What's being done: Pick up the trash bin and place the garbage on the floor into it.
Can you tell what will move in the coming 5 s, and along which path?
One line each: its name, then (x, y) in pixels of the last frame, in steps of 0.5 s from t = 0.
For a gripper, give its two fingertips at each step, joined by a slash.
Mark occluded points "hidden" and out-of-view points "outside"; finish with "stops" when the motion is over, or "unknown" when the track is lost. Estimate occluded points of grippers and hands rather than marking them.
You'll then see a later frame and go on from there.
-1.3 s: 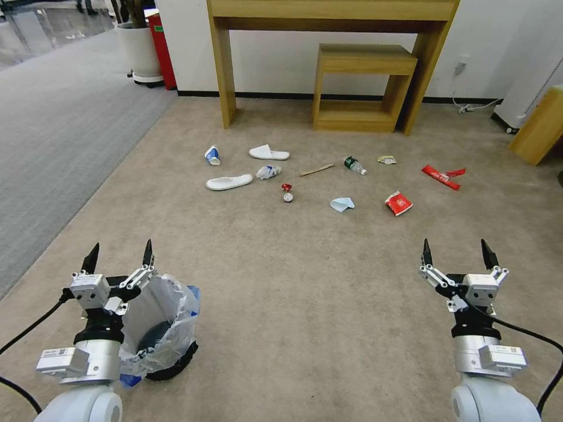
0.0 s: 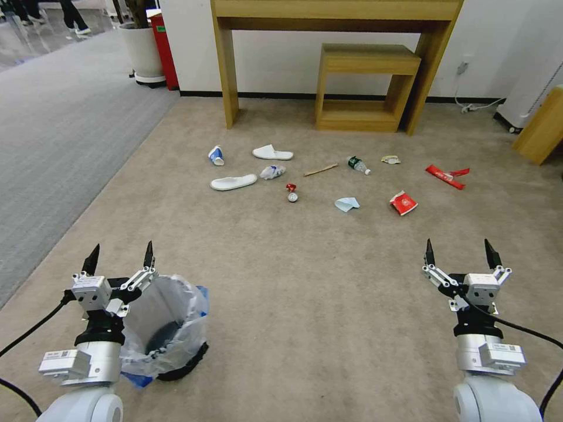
trash bin with plastic liner: (159, 329) (182, 329) (205, 329) (223, 329) (223, 329) (223, 329) (223, 329) (223, 329) (223, 329) (223, 331) (222, 325)
crushed red soda can: (292, 193) (304, 193) (317, 193) (326, 193) stops
white slipper: (234, 182) (245, 182) (257, 182) (266, 182) stops
robot's left gripper: (101, 250)/(153, 246) (103, 252)/(154, 248) (105, 250)/(157, 248) (145, 286)/(188, 281) (160, 324)/(201, 317) (161, 327)/(200, 321) (147, 325)/(186, 316) (150, 331)/(188, 323) (166, 334)/(194, 328) (182, 330)/(191, 328) (185, 329)/(186, 329)
robot's right gripper: (486, 242)/(429, 242) (485, 241)/(428, 241) (484, 241)/(427, 241) (485, 239)/(428, 239) (485, 233)/(427, 233) (482, 237)/(425, 238) (462, 238)/(408, 241) (450, 240)/(399, 244) (448, 240)/(398, 244) stops

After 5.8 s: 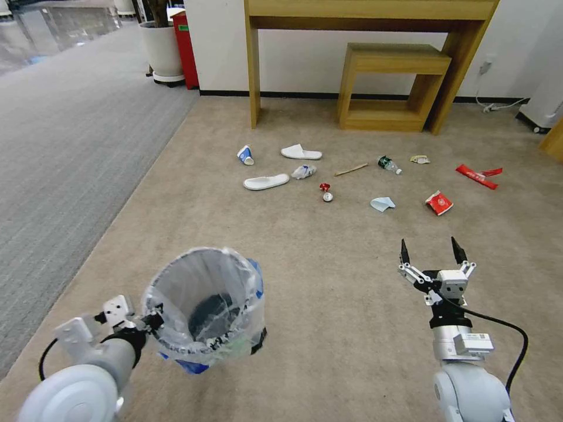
trash bin with plastic liner: (205, 308) (189, 304) (186, 302) (189, 302) (192, 303) (191, 303) (181, 302) (172, 302) (173, 302) (177, 300) (177, 299)
crushed red soda can: (326, 193) (326, 193) (326, 193) (329, 205) (333, 230) (342, 267) (374, 309) (420, 344) stops
white slipper: (266, 182) (266, 182) (266, 182) (265, 193) (263, 215) (262, 247) (281, 283) (316, 312) stops
robot's left gripper: (159, 305)/(159, 305) (143, 311)/(143, 311) (139, 310)/(140, 310) (141, 308)/(142, 308) (144, 309)/(145, 308) (145, 308)/(145, 308) (135, 309)/(135, 309) (127, 309)/(128, 309) (127, 309)/(127, 309) (132, 306)/(133, 306) (132, 304)/(133, 304)
robot's right gripper: (454, 240)/(405, 242) (463, 241)/(412, 240) (464, 240)/(412, 240) (464, 241)/(413, 241) (466, 240)/(414, 240) (468, 239)/(415, 239) (469, 239)/(416, 239) (468, 240)/(415, 239) (470, 241)/(416, 240) (457, 257)/(409, 257) (430, 299)/(393, 304)

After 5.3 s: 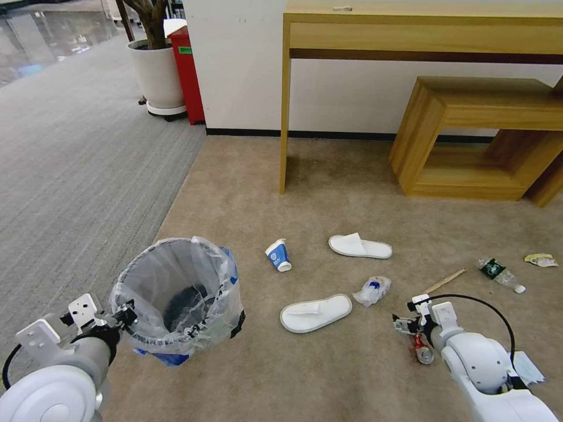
trash bin with plastic liner: (178, 299) (178, 299) (179, 299) (179, 299) (180, 300) (180, 300) (180, 301) (180, 302) (210, 315) (238, 324) (258, 327)
crushed red soda can: (420, 345) (420, 345) (420, 345) (420, 345) (419, 345) (419, 345) (419, 345) (421, 345) (391, 280) (359, 233) (317, 234)
robot's left gripper: (132, 304)/(133, 303) (133, 304)/(133, 303) (133, 304)/(134, 304) (134, 304)/(134, 304) (134, 305)/(135, 305) (135, 306)/(135, 305) (135, 306)/(136, 306) (136, 307)/(136, 306) (163, 309)/(164, 309) (194, 316)/(195, 316) (219, 317)/(219, 317)
robot's right gripper: (429, 308)/(395, 317) (438, 319)/(405, 327) (433, 330)/(401, 339) (424, 336)/(394, 345) (422, 336)/(395, 343) (423, 340)/(401, 346) (421, 341)/(415, 343) (420, 339)/(420, 339) (396, 282)/(396, 283) (368, 225)/(368, 225) (322, 229)/(322, 229)

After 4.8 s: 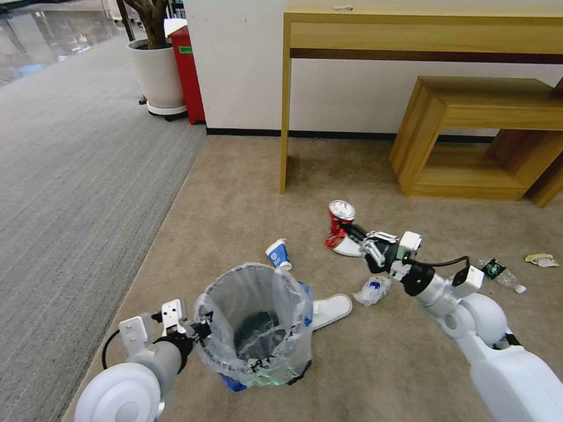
trash bin with plastic liner: (254, 326) (265, 329) (266, 331) (274, 335) (277, 346) (281, 347) (281, 346) stops
crushed red soda can: (339, 223) (285, 250) (270, 278) (270, 286) (272, 283) (275, 274) (280, 270) (281, 283) (282, 299) (291, 305) (300, 311)
robot's left gripper: (213, 316)/(213, 316) (222, 317)/(223, 317) (224, 317)/(224, 317) (229, 322)/(229, 321) (233, 331)/(233, 331) (237, 333)/(237, 333) (237, 330)/(237, 330) (234, 328)/(234, 328) stops
robot's right gripper: (338, 225)/(338, 225) (292, 247)/(292, 247) (273, 278)/(273, 278) (274, 287)/(274, 287) (276, 284)/(276, 284) (280, 269)/(276, 293) (287, 266)/(281, 314) (284, 285)/(280, 336) (287, 298)/(287, 351) (298, 301)/(301, 354) (314, 306)/(321, 359)

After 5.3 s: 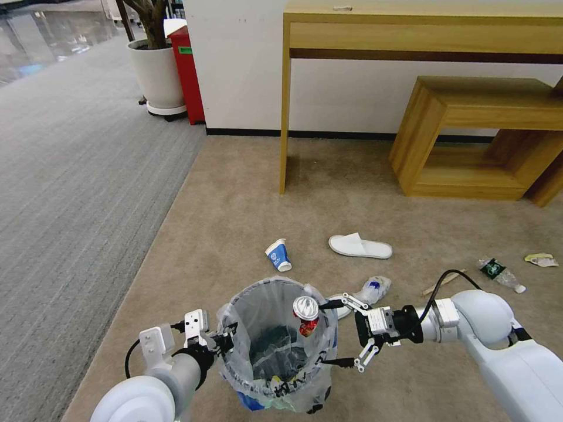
trash bin with plastic liner: (277, 345) (267, 337) (257, 329) (223, 315) (179, 297) (162, 289) (168, 288) (170, 288) (172, 288) stops
crushed red soda can: (306, 315) (289, 326) (271, 338) (237, 333) (197, 317) (181, 308) (186, 308) (188, 308) (189, 308) stops
white slipper: (316, 314) (316, 314) (316, 314) (316, 314) (316, 314) (316, 319) (317, 338) (318, 344) stops
robot's left gripper: (236, 327)/(236, 327) (237, 326)/(237, 326) (228, 322)/(228, 322) (175, 309)/(175, 309) (127, 295)/(127, 295) (117, 294)/(117, 294) (125, 294)/(125, 293) (126, 294)/(127, 293) (130, 294)/(130, 293) stops
robot's right gripper: (318, 311)/(327, 364) (322, 313)/(331, 366) (312, 288)/(315, 346) (379, 204)/(347, 220) (429, 213)/(389, 220) (421, 218)/(382, 223) (421, 217)/(382, 223) (402, 225)/(364, 236) (344, 263)/(321, 289) (328, 287)/(315, 315) (325, 306)/(320, 338)

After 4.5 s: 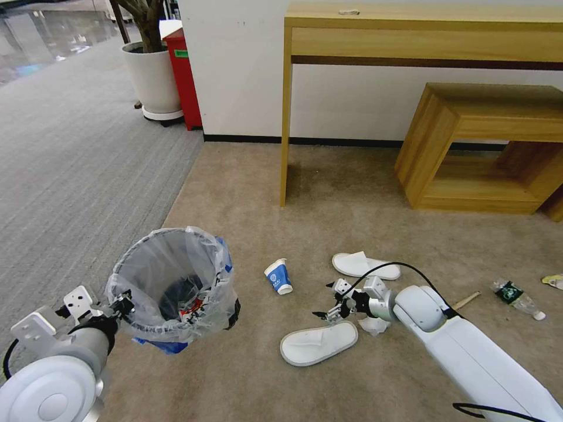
robot's right gripper: (328, 287)/(315, 315) (325, 306)/(320, 338) (323, 319)/(323, 352) (314, 319)/(311, 351) (314, 323)/(304, 354) (316, 332)/(306, 362) (321, 339)/(314, 370) (321, 342)/(316, 362) (323, 335)/(318, 355) stops

